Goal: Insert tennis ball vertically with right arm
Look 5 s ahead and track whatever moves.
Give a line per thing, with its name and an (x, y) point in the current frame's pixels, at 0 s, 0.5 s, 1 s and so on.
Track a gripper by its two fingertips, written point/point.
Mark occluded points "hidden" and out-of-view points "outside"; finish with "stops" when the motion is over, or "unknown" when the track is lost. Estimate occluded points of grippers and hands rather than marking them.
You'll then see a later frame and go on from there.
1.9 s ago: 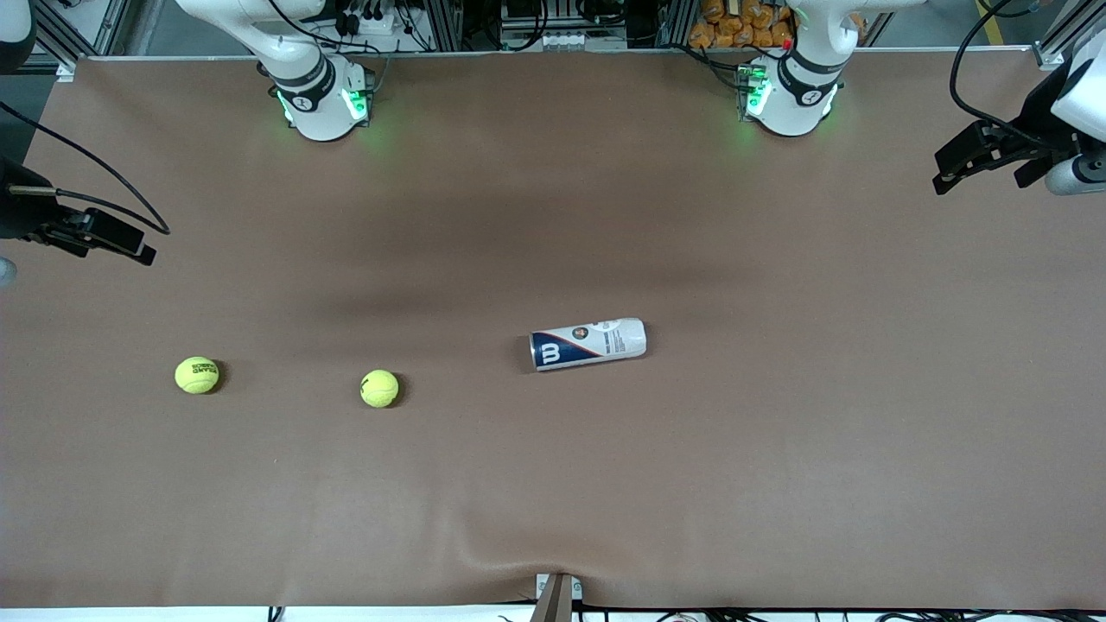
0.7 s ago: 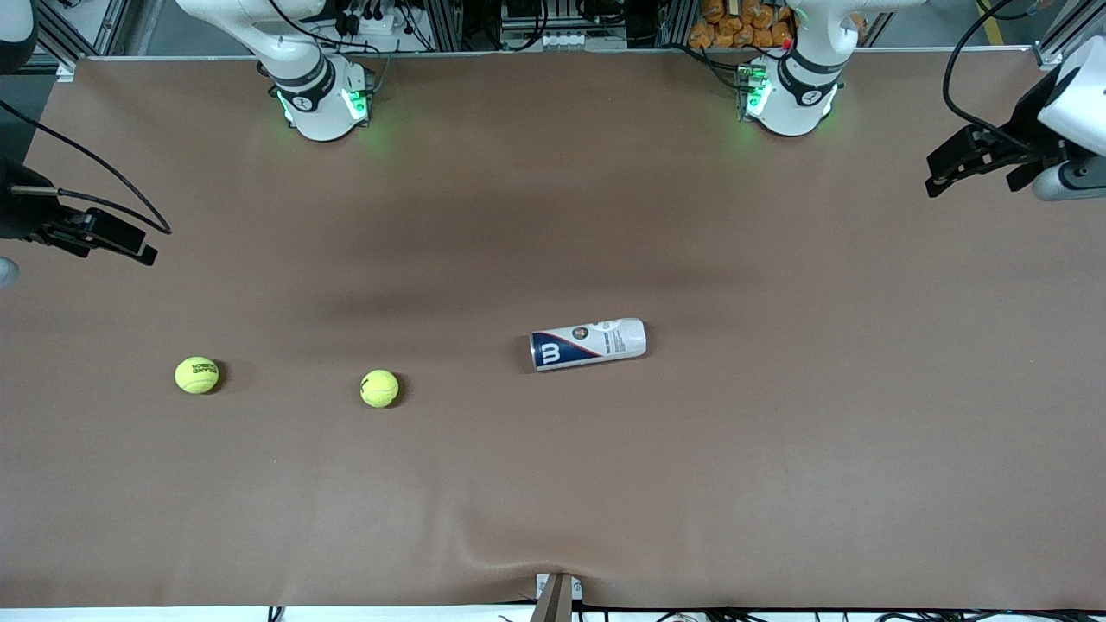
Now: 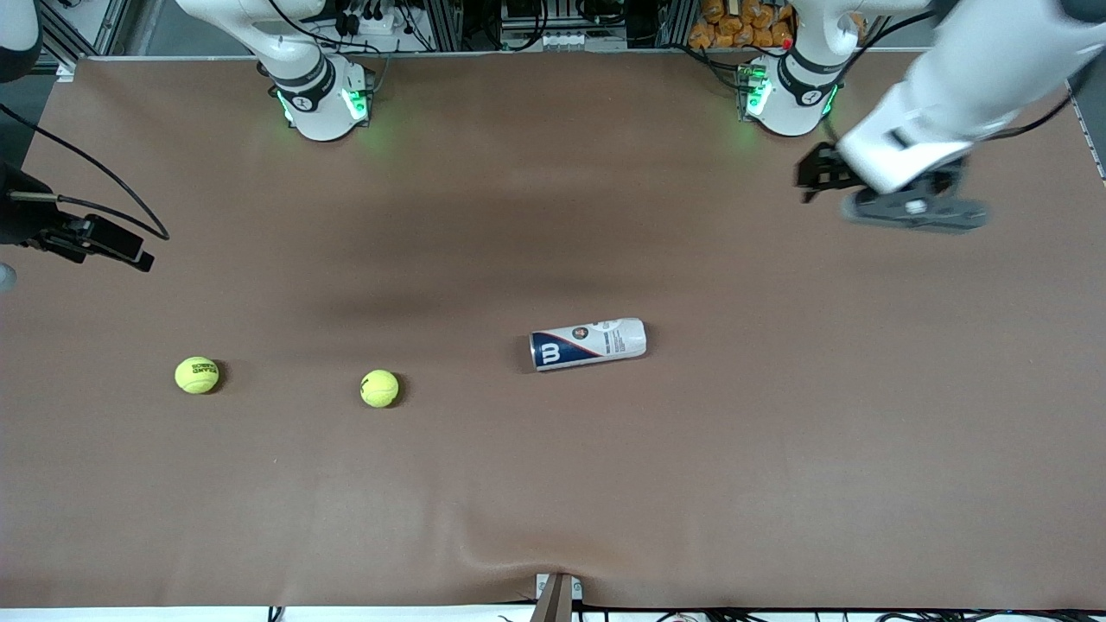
yellow tennis ball: (380, 389) (380, 389) (380, 389) (380, 389) (380, 389) (380, 389) (380, 389) (380, 389) (380, 389) (359, 383) (283, 361)
robot's left gripper: (806, 198)/(877, 206) (675, 205)/(735, 227) (597, 223)/(643, 251) (566, 251)/(601, 285) (557, 278)/(581, 318) (553, 295)/(567, 337) (554, 310)/(563, 353) (561, 318)/(568, 361) (567, 318)/(573, 361) (574, 319)/(579, 361) (584, 322)/(588, 364)
robot's right gripper: (88, 257)/(149, 265) (92, 265)/(152, 274) (67, 303)/(124, 310) (76, 343)/(134, 347) (171, 353)/(228, 356) (279, 364)/(330, 370) (337, 386)/(383, 397) (346, 392)/(389, 403) (363, 388)/(396, 397) (347, 386)/(378, 393) (241, 363)/(279, 370)

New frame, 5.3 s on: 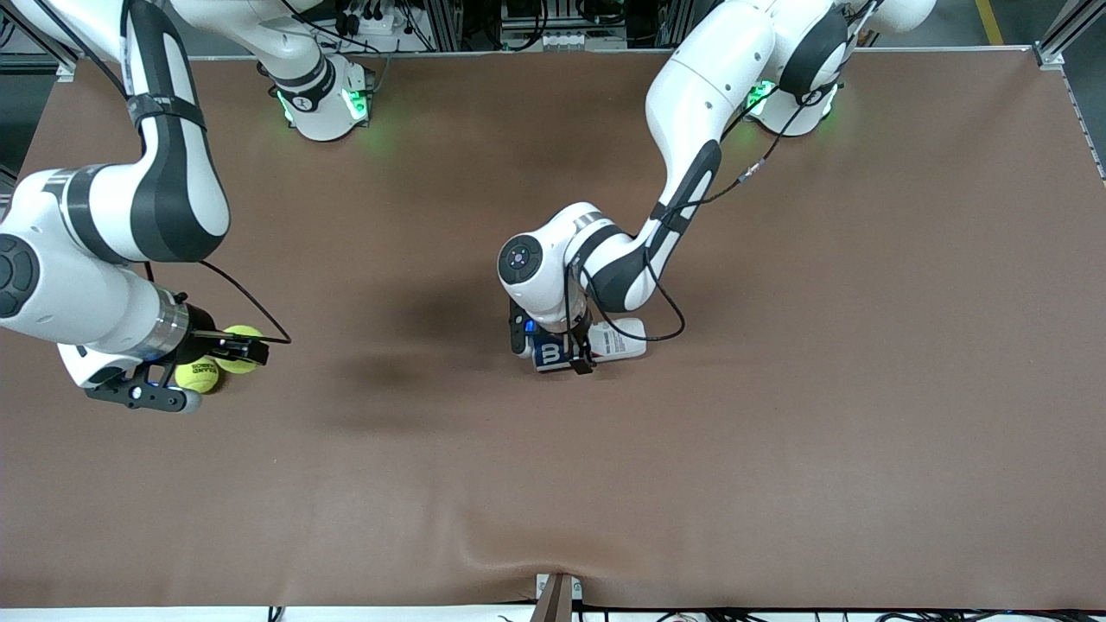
yellow tennis ball: (240, 349) (240, 349) (240, 349) (240, 349) (240, 349) (237, 348) (210, 339) (192, 334) (220, 335) (256, 337) (307, 338)
white and blue tennis ball can: (588, 344) (588, 344) (588, 344) (583, 344) (561, 336) (520, 332) (471, 348) (451, 358) stops
robot's left gripper: (586, 321)/(591, 364) (592, 326)/(596, 364) (593, 332)/(596, 359) (589, 332)/(592, 360) (564, 320)/(567, 350) (524, 318)/(529, 349) (472, 341)/(482, 371) (445, 356)/(461, 384) (443, 357)/(462, 382) stops
robot's right gripper: (223, 351)/(262, 358) (224, 351)/(262, 357) (225, 350)/(263, 356) (225, 350)/(263, 356) (225, 350)/(263, 356) (225, 350)/(263, 356) (195, 340)/(233, 349) (172, 333)/(210, 344) (192, 332)/(229, 343) (244, 337)/(279, 353) (287, 335)/(320, 355)

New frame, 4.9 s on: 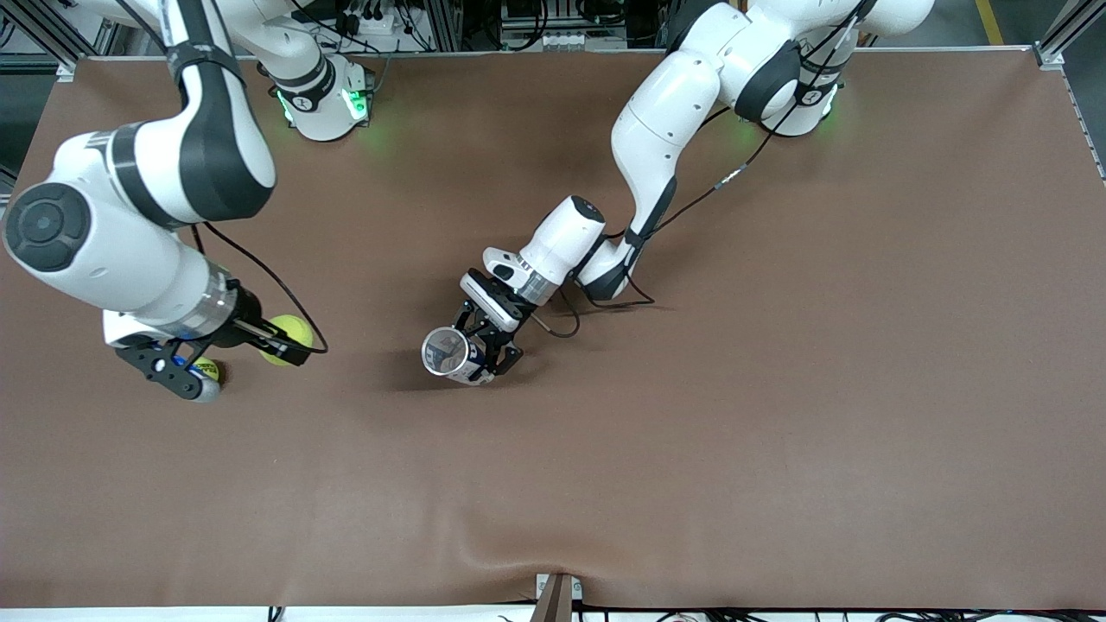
yellow tennis ball: (287, 340) (356, 333) (412, 332) (438, 334) (444, 339) (448, 344) (451, 348) stops
robot's right gripper: (270, 336)/(303, 356) (342, 327)/(373, 350) (400, 324)/(430, 346) (421, 324)/(451, 346) (425, 331)/(454, 353) (421, 327)/(461, 359) (386, 332)/(427, 366) (261, 345)/(306, 375) (146, 347)/(193, 369) (147, 361)/(196, 369) (162, 367)/(209, 371)

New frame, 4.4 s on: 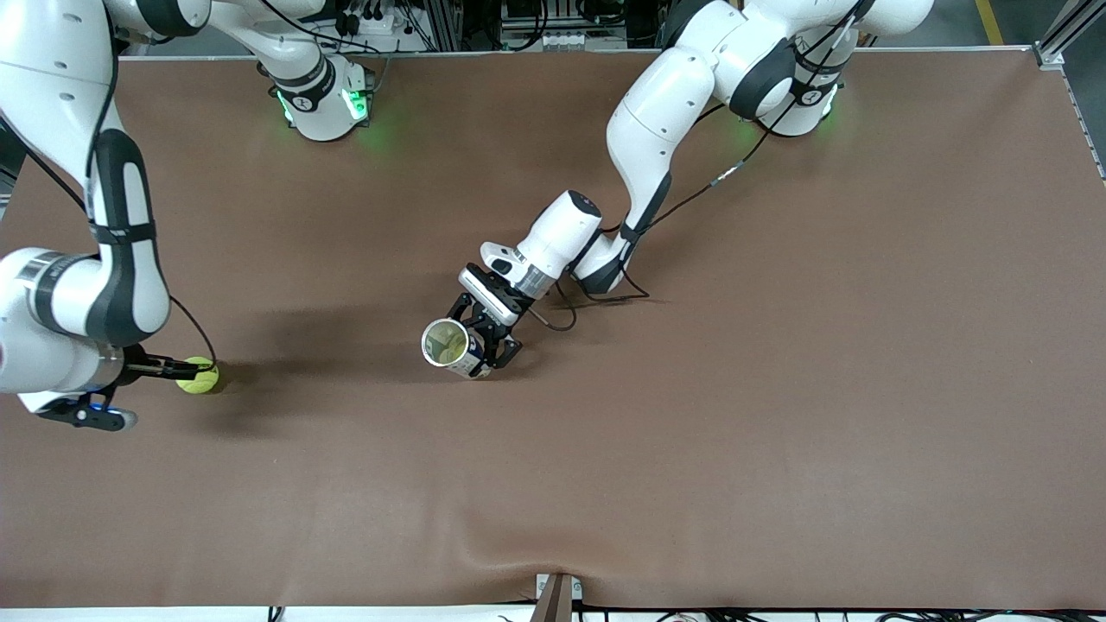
yellow tennis ball with black logo: (197, 375) (195, 375) (193, 375) (193, 372) (201, 349) (218, 331) (295, 339) (371, 347) (438, 354) (443, 350) (447, 352)
robot's right gripper: (142, 359)/(192, 369) (162, 367)/(210, 370) (172, 371)/(204, 373) (168, 369)/(201, 371) (152, 349)/(191, 355) (199, 318)/(238, 329) (332, 306)/(369, 324) (418, 337)/(449, 357) (422, 339)/(453, 360) (427, 330)/(459, 350) (418, 324)/(463, 354)

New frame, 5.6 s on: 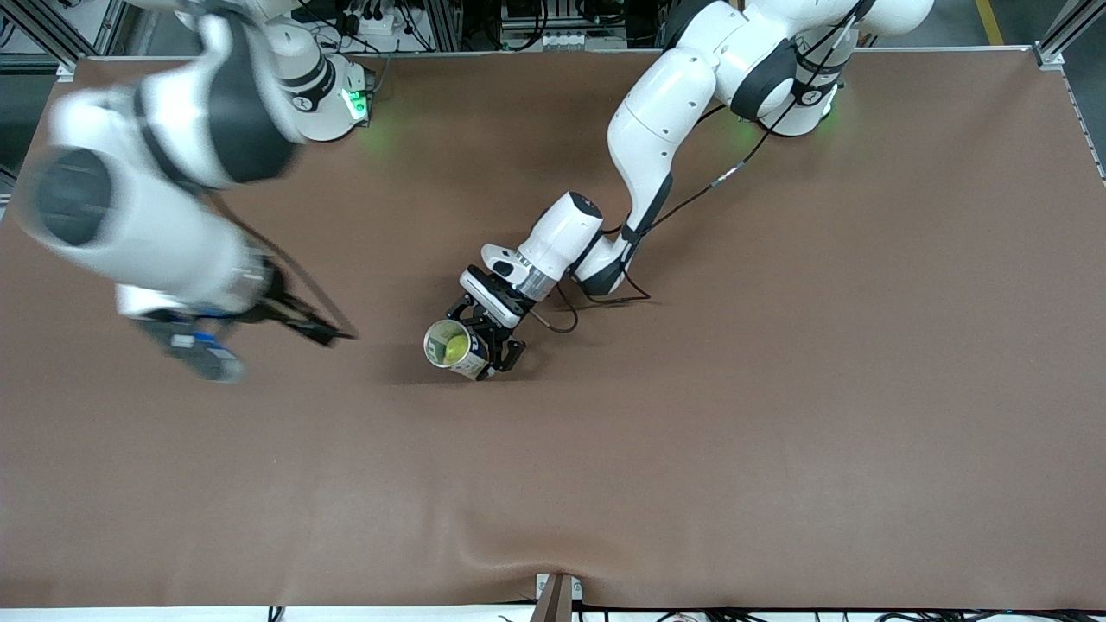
robot's left gripper: (444, 347)/(476, 380) (445, 348)/(478, 381) (460, 336)/(492, 368) (477, 316)/(509, 348) (495, 290)/(528, 322) (490, 275)/(525, 310) (517, 256)/(557, 295) (607, 238)/(656, 281) (722, 252)/(788, 282) (820, 257)/(894, 268) (941, 256)/(1019, 254)
robot's right gripper: (286, 301)/(335, 334) (104, 300)/(155, 332) (57, 301)/(113, 329) (48, 299)/(104, 328) (53, 269)/(106, 295) (46, 206)/(103, 222) (26, 202)/(92, 207) (18, 204)/(87, 209) (16, 208)/(87, 212) (59, 191)/(136, 191) (30, 188)/(107, 192)

